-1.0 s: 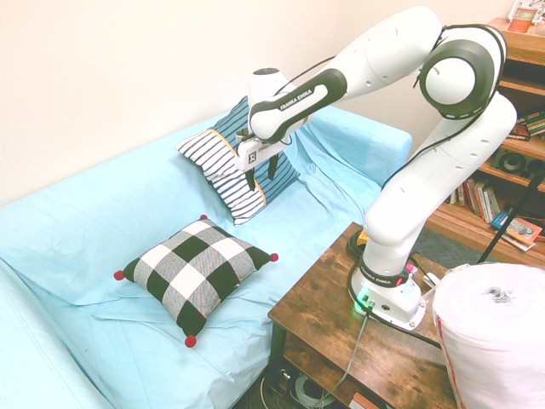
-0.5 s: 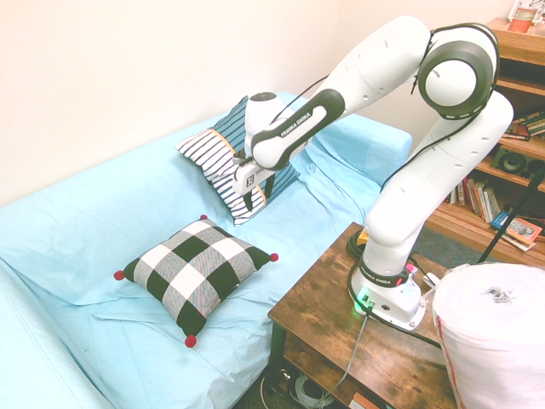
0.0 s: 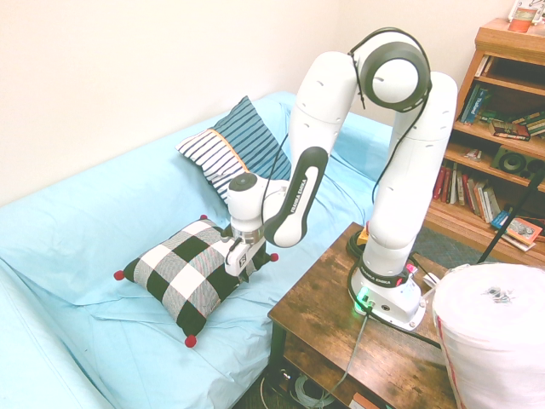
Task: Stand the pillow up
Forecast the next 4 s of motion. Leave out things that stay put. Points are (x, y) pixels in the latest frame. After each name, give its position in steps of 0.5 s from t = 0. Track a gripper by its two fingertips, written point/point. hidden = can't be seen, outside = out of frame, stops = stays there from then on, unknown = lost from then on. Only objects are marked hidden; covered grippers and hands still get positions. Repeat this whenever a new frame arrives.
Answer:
black and white checkered pillow: (195, 272) (195, 272) (193, 272) (184, 265) (171, 252) (151, 233) (141, 223) stops
robot gripper: (247, 282)/(261, 265) (244, 312)/(258, 292) (230, 322)/(245, 301) (207, 312)/(224, 291) (178, 284)/(198, 266) (146, 255)/(168, 239) (125, 237)/(149, 222) (168, 228)/(189, 213) (226, 204)/(243, 191)

